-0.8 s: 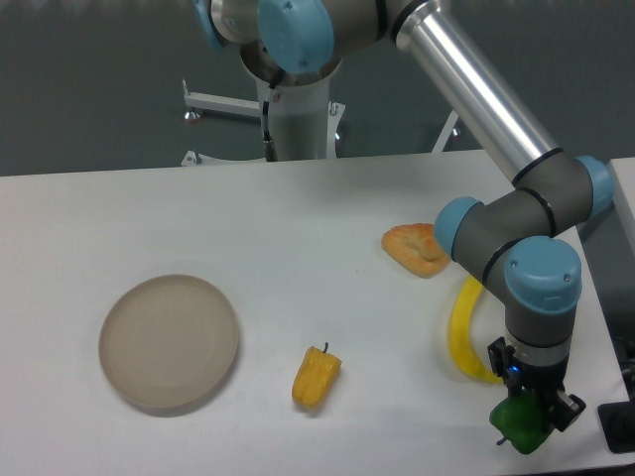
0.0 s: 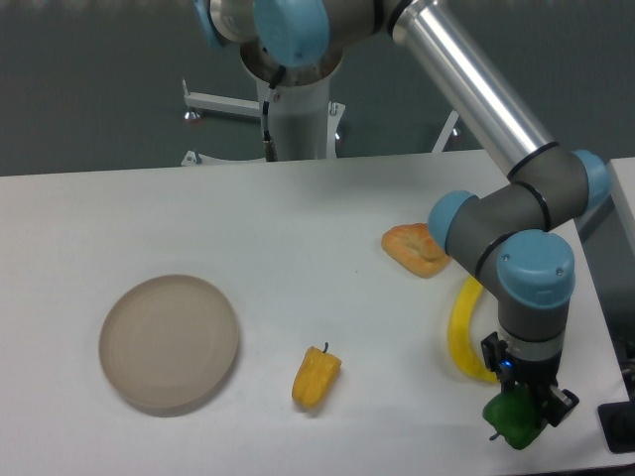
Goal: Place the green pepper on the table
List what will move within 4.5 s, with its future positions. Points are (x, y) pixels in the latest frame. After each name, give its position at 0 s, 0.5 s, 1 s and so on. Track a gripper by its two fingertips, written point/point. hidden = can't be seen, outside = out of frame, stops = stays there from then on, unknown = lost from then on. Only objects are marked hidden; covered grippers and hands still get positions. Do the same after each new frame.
green pepper: (515, 416) (469, 363) (409, 306) (369, 296) (337, 288) (337, 288) (337, 288) (340, 288) (346, 288) (347, 289)
gripper: (539, 418)/(519, 400) (490, 368)/(471, 351) (422, 307)/(406, 291) (371, 292)/(354, 281) (350, 289)/(333, 278) (352, 290)/(337, 276) (352, 290)/(338, 276) (356, 291)/(340, 275) (373, 298)/(337, 265) (417, 298)/(372, 267)

